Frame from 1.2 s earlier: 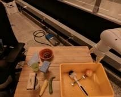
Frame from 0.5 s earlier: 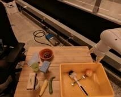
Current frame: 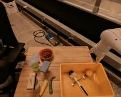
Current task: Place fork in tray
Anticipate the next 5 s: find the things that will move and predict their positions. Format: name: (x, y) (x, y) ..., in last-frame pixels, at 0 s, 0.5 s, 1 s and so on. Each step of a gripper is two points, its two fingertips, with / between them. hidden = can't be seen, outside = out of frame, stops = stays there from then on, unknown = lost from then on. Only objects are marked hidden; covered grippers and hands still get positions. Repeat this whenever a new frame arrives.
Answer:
robot's right gripper: (97, 64)/(87, 54) (97, 64)/(87, 54) (97, 64)/(87, 54) (96, 62)/(86, 53) (96, 72)/(85, 62) (94, 75)/(84, 65) (92, 78)/(82, 68) (89, 81)/(80, 72) (87, 82)/(78, 73) (86, 82)/(79, 73) (84, 81)/(80, 75)

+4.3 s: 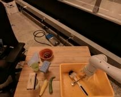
metal fork: (79, 80) (79, 80) (79, 80) (80, 79) (83, 76) (87, 72) (90, 71) (88, 76) (84, 81) (82, 85) (82, 86)
robot's right gripper: (86, 82)/(78, 73) (86, 82)/(79, 74) (83, 79)/(82, 77) (84, 77)/(83, 76) (87, 74)/(87, 73) (94, 69)/(93, 68) (96, 68)/(95, 67) (93, 73)/(93, 72) (90, 79)/(90, 78) (89, 86)/(84, 80) (91, 89)/(83, 79)

